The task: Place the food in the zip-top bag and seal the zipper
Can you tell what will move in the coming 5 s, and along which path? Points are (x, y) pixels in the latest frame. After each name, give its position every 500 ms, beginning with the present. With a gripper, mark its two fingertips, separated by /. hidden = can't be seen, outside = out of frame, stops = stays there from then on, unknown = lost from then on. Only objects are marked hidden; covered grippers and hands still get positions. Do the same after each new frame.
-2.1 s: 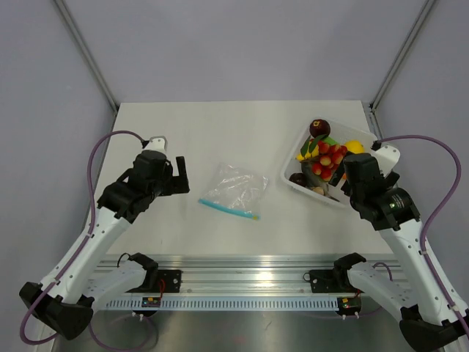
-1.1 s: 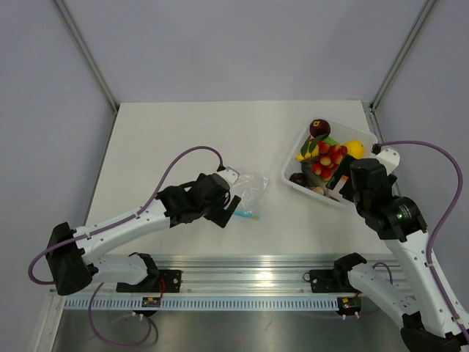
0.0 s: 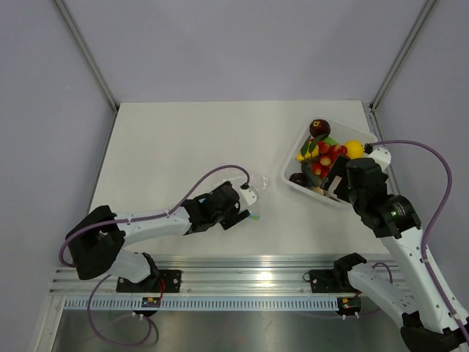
clear zip-top bag with blue zipper: (234, 191) (235, 190) (236, 183) (234, 175) (234, 175) (234, 174) (232, 173) (227, 174) (224, 175) (230, 178) (235, 181)
robot's left gripper: (221, 197)/(233, 215) (225, 196)/(235, 213) (232, 199)/(237, 208) (237, 199)/(237, 199) (224, 180)/(237, 197) (224, 188)/(231, 202) (228, 186)/(232, 193) (230, 190)/(230, 190) (234, 188)/(234, 188) (241, 181)/(241, 181) (243, 179)/(243, 179)
robot's right gripper: (327, 178)/(353, 189) (326, 177)/(353, 188) (327, 177)/(354, 188) (325, 178)/(351, 189) (317, 180)/(343, 190) (317, 179)/(342, 189) (317, 180)/(342, 189) (317, 180)/(343, 190) (301, 183)/(324, 192) (264, 189)/(287, 193) (247, 182)/(267, 185)

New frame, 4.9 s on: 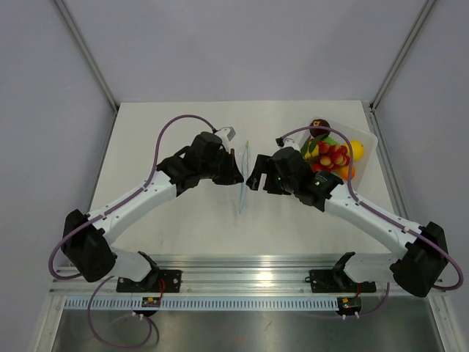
clear zip-top bag with blue zipper: (234, 180) (238, 181) (241, 181) (244, 181) (244, 183) (244, 184) (241, 185) (236, 182) (239, 182) (237, 180) (233, 176)
robot's left gripper: (243, 179)/(243, 179) (239, 179)/(239, 179) (232, 185)/(237, 185) (233, 189)/(250, 192) (240, 190)/(248, 191) (242, 185)/(242, 185) (232, 182)/(232, 182) (226, 180)/(226, 180) (226, 182)/(231, 182) (231, 179)/(236, 179) (235, 178)/(235, 178)
robot's right gripper: (248, 182)/(269, 185) (255, 183)/(255, 183) (255, 183)/(255, 183) (252, 181)/(252, 181) (254, 184)/(254, 184) (256, 187)/(256, 187) (263, 189)/(263, 189) (258, 183)/(258, 183) (259, 185)/(259, 185) stops

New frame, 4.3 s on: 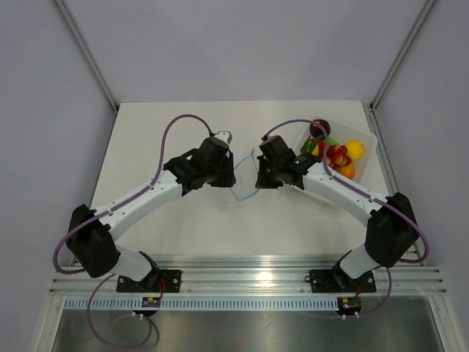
clear zip-top bag with blue zipper: (239, 181) (235, 177) (231, 173) (227, 170) (228, 169) (230, 168) (232, 169) (234, 170) stops
robot's left gripper: (230, 181)/(235, 181) (234, 178)/(236, 178) (232, 176)/(232, 176) (222, 166)/(222, 166) (219, 165)/(219, 165) (224, 164)/(224, 164) (229, 165)/(229, 165) (231, 166)/(231, 166) stops
robot's right gripper: (258, 186)/(258, 186) (257, 187)/(257, 187) (257, 185)/(271, 185) (311, 135)/(330, 142) (319, 123)/(341, 134) (317, 118)/(337, 129) (313, 114)/(334, 122) (313, 128)/(334, 134) (317, 130)/(339, 136) (315, 121)/(336, 127) (315, 123)/(332, 128)

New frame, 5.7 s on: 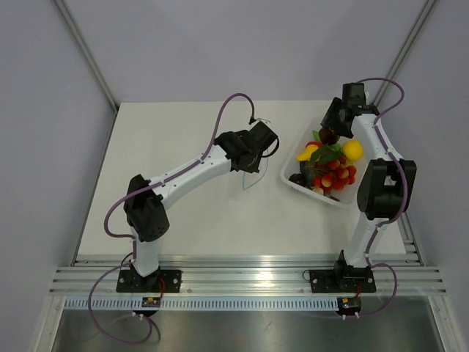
clear zip-top bag with blue zipper: (250, 169) (255, 170) (262, 171) (266, 170) (268, 171) (269, 173) (268, 173) (266, 172) (260, 169) (245, 168) (252, 170)
dark red apple: (329, 135) (330, 144) (330, 142) (310, 150) (283, 165) (274, 178) (271, 180) (266, 179) (254, 176) (236, 176) (249, 178)
robot's left gripper: (248, 166)/(248, 166) (254, 166)/(254, 166) (261, 168)/(261, 168) (267, 165)/(267, 165) (268, 166)/(268, 166) (269, 166)/(269, 166) (268, 168)/(268, 168) (267, 164)/(267, 164) (258, 160)/(258, 160) (242, 159)/(242, 159) (241, 160)/(241, 160)
robot's right gripper: (325, 127)/(340, 134) (328, 135)/(342, 143) (332, 130)/(344, 138) (309, 137)/(320, 142) (289, 146)/(295, 148) (284, 152)/(295, 156) (283, 172)/(296, 177) (284, 172)/(291, 175) (287, 173)/(287, 173) (282, 154)/(298, 159) (303, 149)/(321, 155)

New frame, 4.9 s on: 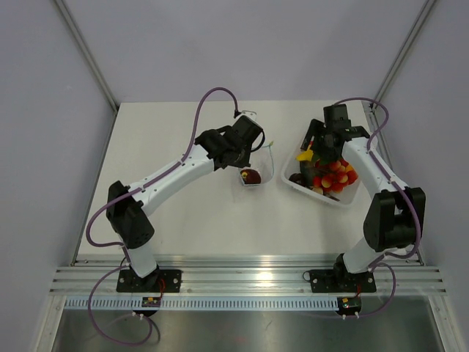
clear zip-top bag with blue zipper: (252, 170) (250, 170) (246, 169) (247, 170) (250, 169) (258, 167) (263, 168) (264, 172) (265, 174) stops
dark red apple: (250, 178) (247, 178) (240, 178) (242, 178) (245, 177) (255, 173) (261, 174) (262, 177) stops
yellow pear: (309, 153) (309, 153) (309, 153) (309, 154) (311, 150) (315, 141) (302, 143) (285, 154) (281, 163) (274, 174) (266, 184)
robot's left gripper: (241, 161)/(241, 161) (240, 160)/(240, 160) (241, 161)/(241, 161) (241, 161)/(241, 161) (242, 161)/(242, 161) (250, 155)/(250, 155) (261, 157)/(261, 157) (262, 160)/(262, 160) (263, 162)/(263, 162) stops
robot's right gripper: (303, 150)/(321, 157) (302, 143)/(319, 148) (306, 145)/(323, 150) (308, 151)/(319, 154) (315, 144)/(327, 147) (320, 135)/(331, 139) (313, 136)/(323, 140) (283, 149)/(293, 151) (284, 156)/(293, 158) (277, 159)/(294, 162) (285, 170)/(299, 172)

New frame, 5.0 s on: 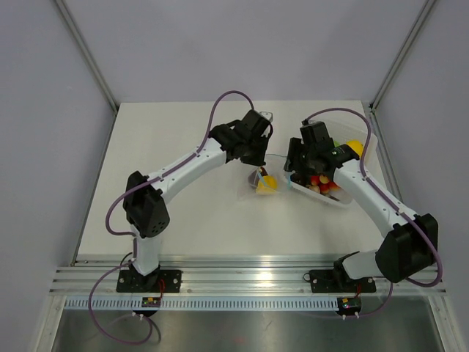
clear zip-top bag with blue zipper: (263, 176) (258, 169) (253, 162) (252, 166) (251, 172) (246, 170) (243, 172) stops
dark red apple: (259, 178) (251, 171) (244, 164) (249, 165) (251, 173) (247, 167) (244, 167) stops
yellow pear: (267, 184) (260, 178) (254, 171) (255, 173) (247, 183) (236, 182) (233, 186) (232, 189) (232, 188) stops
robot's left gripper: (263, 164)/(263, 164) (261, 163)/(261, 163) (251, 150)/(251, 150) (248, 156)/(248, 156) (249, 154)/(249, 154) (245, 160)/(245, 160) (236, 168)/(236, 168) (234, 162)/(234, 162) stops
robot's right gripper: (285, 168)/(299, 170) (288, 178)/(289, 178) (279, 165)/(288, 167) (273, 166)/(273, 166) (268, 158)/(268, 158) (267, 166)/(267, 166) (272, 173)/(272, 173) (294, 143)/(309, 148) (311, 129)/(326, 135) (313, 139)/(332, 147) (308, 142)/(324, 148)

